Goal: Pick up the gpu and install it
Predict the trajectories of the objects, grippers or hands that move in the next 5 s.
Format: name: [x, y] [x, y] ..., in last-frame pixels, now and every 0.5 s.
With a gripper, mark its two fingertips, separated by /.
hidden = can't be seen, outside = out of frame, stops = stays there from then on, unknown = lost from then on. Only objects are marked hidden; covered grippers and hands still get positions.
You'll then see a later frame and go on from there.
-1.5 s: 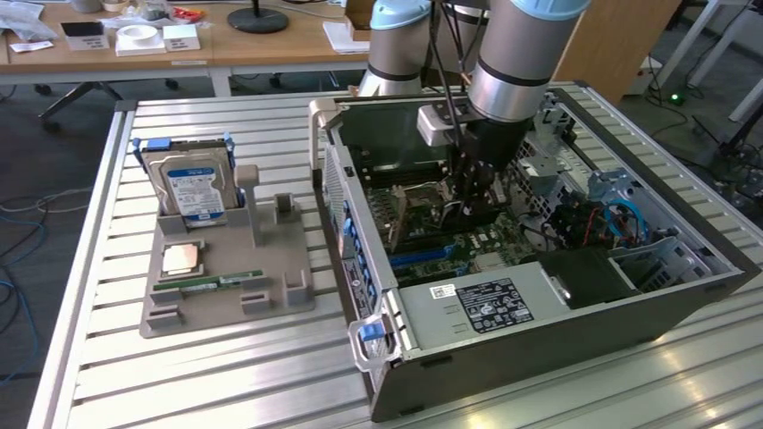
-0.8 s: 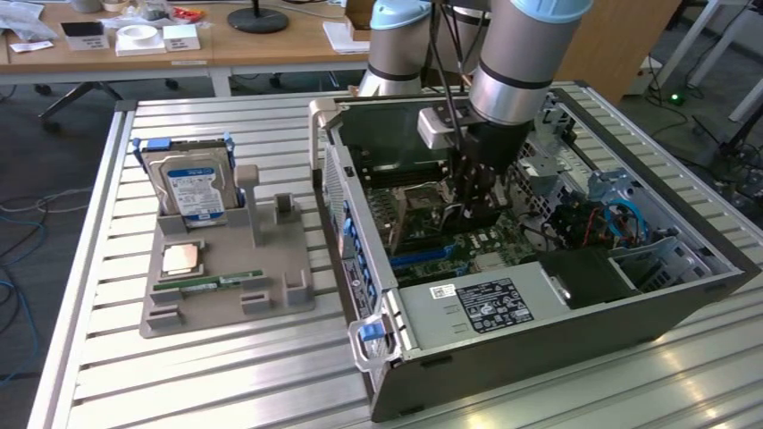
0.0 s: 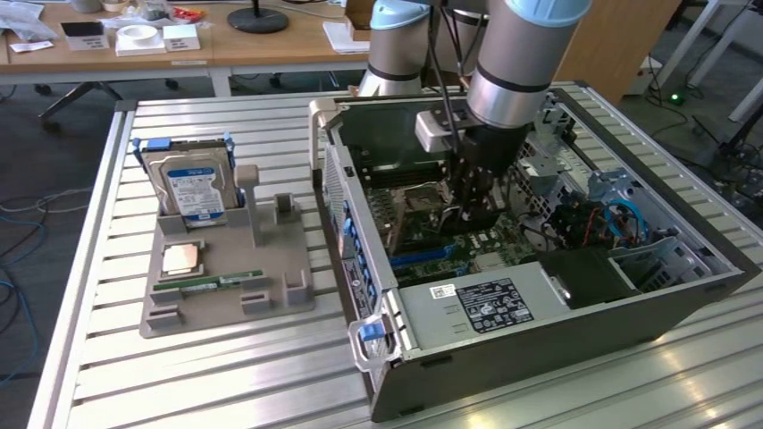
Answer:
graphics card with metal bracket: [444, 223] [441, 224] [438, 225] [437, 226] [436, 227] [434, 227] [433, 228] stops
gripper: [454, 212]/[459, 221] [452, 213]/[456, 222] [450, 214]/[454, 223] [447, 216]/[452, 225] [446, 216]/[450, 225] [445, 217]/[449, 226] stops

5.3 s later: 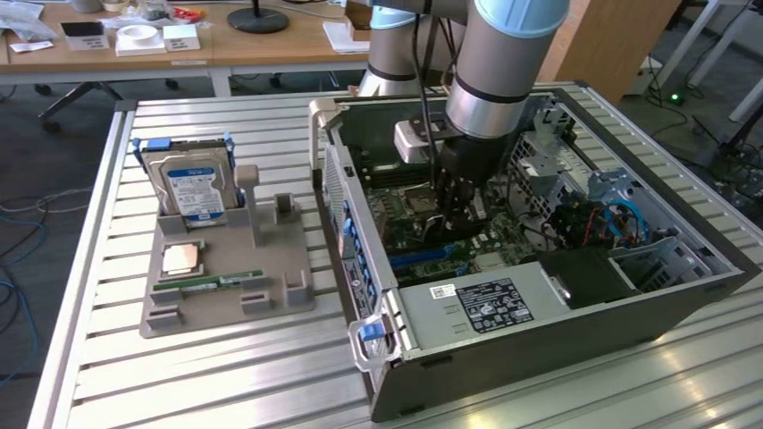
graphics card with metal bracket: [428, 231] [426, 232] [424, 233] [423, 234] [421, 235] [421, 235] [419, 237] stops
gripper: [439, 220]/[443, 229] [436, 221]/[441, 230] [435, 222]/[440, 231] [434, 223]/[438, 232] [432, 223]/[437, 233] [431, 224]/[436, 233] [430, 225]/[434, 234] stops

